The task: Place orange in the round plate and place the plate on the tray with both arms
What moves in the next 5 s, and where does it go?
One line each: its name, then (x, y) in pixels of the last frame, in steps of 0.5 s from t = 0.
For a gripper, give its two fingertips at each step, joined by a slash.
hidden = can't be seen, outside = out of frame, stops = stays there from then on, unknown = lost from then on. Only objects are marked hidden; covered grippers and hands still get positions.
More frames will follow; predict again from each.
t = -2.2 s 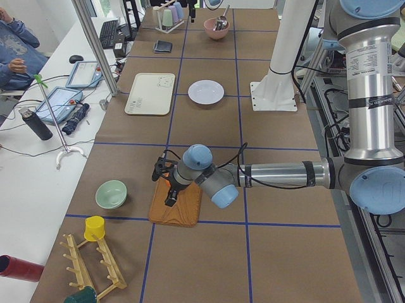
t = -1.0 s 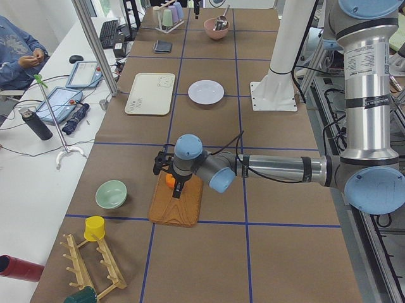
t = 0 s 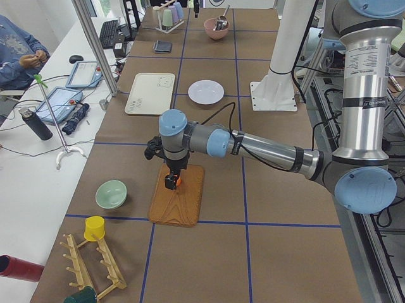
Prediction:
orange: (173, 180) (173, 180) (173, 180) (173, 180) (173, 181) (173, 182) (174, 184) (181, 154) (189, 122) (197, 90) (202, 91)
robot's left gripper: (174, 188)/(184, 170) (176, 189)/(186, 171) (173, 188)/(182, 170) (162, 186)/(169, 169) (163, 183)/(169, 167) (165, 186)/(171, 171) (170, 191)/(174, 178) (171, 162)/(173, 151) (183, 115)/(183, 105) (197, 93)/(196, 85) (202, 92)/(200, 84)
robot's right gripper: (196, 18)/(195, 12) (196, 19)/(195, 14) (194, 33)/(195, 29) (193, 36)/(194, 32) stops

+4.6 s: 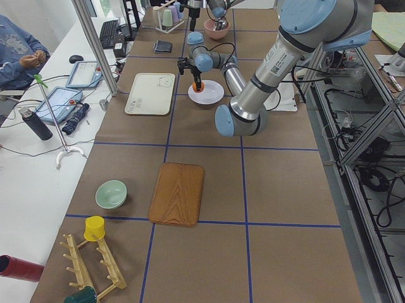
orange: (198, 87) (202, 91) (206, 92) (211, 92) (211, 92) (211, 92) (211, 92) (211, 92) (210, 93) (210, 94) (205, 94)
robot's left gripper: (198, 92)/(196, 84) (202, 92)/(201, 85) (204, 95)/(202, 85) (197, 103)/(195, 91) (185, 114)/(185, 101) (178, 121)/(179, 108) (177, 123)/(178, 110) (177, 122)/(178, 109) (178, 120)/(179, 107) stops
robot's right gripper: (191, 37)/(192, 33) (191, 37)/(192, 33) (189, 42)/(191, 39) (190, 53)/(193, 51) (194, 66)/(198, 64) (193, 74)/(198, 75) (194, 73)/(199, 76) (202, 77)/(206, 81) (204, 80)/(208, 83) (205, 82)/(208, 85) (206, 84)/(206, 84)

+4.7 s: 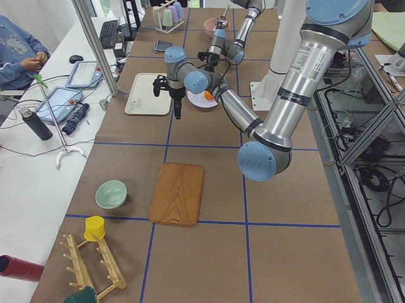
orange: (209, 94) (203, 94) (196, 93) (190, 93) hidden hidden (143, 86) (146, 89) (149, 91) hidden hidden
round white plate: (205, 95) (200, 94) (196, 92) (192, 92) hidden hidden (147, 84) (151, 88) (154, 89) hidden hidden
robot's left gripper: (178, 119)/(179, 106) (178, 119)/(179, 106) (178, 119)/(179, 105) (176, 119)/(177, 105) (176, 118)/(176, 105) (176, 116)/(176, 102) (176, 115)/(177, 101) (175, 115)/(176, 102) (175, 115)/(175, 102) (171, 116)/(173, 103) (159, 124)/(165, 110)
robot's right gripper: (205, 83)/(207, 85) (205, 84)/(206, 84) (202, 80)/(203, 80) (194, 74)/(194, 74) (177, 69)/(177, 70) (157, 68)/(158, 69) (157, 74)/(157, 75) (162, 78)/(163, 80) (170, 69)/(176, 77) (184, 62)/(189, 69) (180, 56)/(184, 58)

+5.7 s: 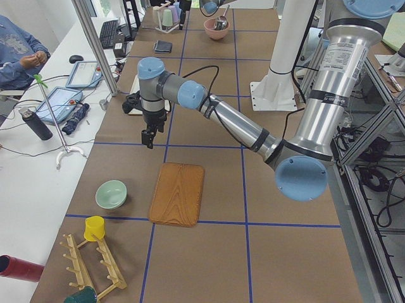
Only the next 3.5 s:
robot's left gripper: (151, 147)/(161, 132) (149, 170)/(160, 153) (151, 177)/(162, 159) (151, 178)/(161, 161) (150, 186)/(160, 167) stops
robot's right gripper: (180, 31)/(180, 28) (187, 19)/(185, 15) (190, 17)/(188, 13) (191, 17)/(189, 12) (192, 15)/(189, 11) (192, 11)/(190, 7) stops

